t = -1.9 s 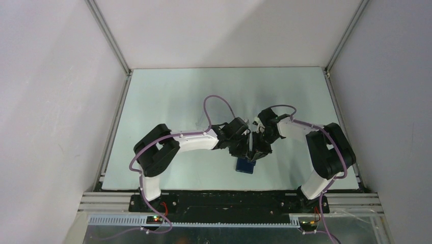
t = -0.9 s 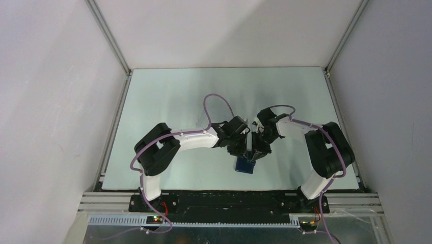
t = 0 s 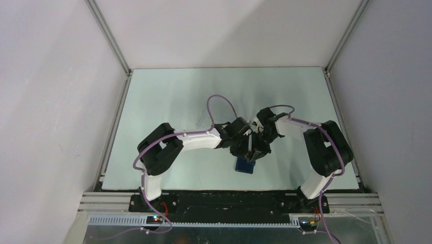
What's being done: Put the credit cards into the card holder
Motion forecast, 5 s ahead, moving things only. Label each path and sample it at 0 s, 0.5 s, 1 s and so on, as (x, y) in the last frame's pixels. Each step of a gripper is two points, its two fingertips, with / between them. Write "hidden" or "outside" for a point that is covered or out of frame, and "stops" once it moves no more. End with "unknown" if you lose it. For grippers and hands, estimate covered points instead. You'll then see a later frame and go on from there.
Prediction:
robot's left gripper: (247, 158)/(248, 158) (248, 158)/(248, 158) (247, 159)/(247, 159) (242, 159)/(246, 160) (239, 161)/(242, 161) (244, 162)/(244, 162) stops

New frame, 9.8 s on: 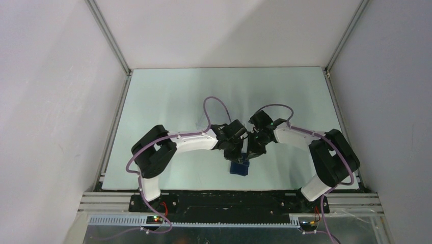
robot's right gripper: (246, 158)/(246, 158) (246, 160)/(246, 160) (244, 162)/(244, 162) (243, 163)/(243, 163) (244, 165)/(244, 165) (242, 163)/(243, 163) (243, 161)/(244, 161) (244, 163)/(244, 163) (243, 164)/(243, 164) stops

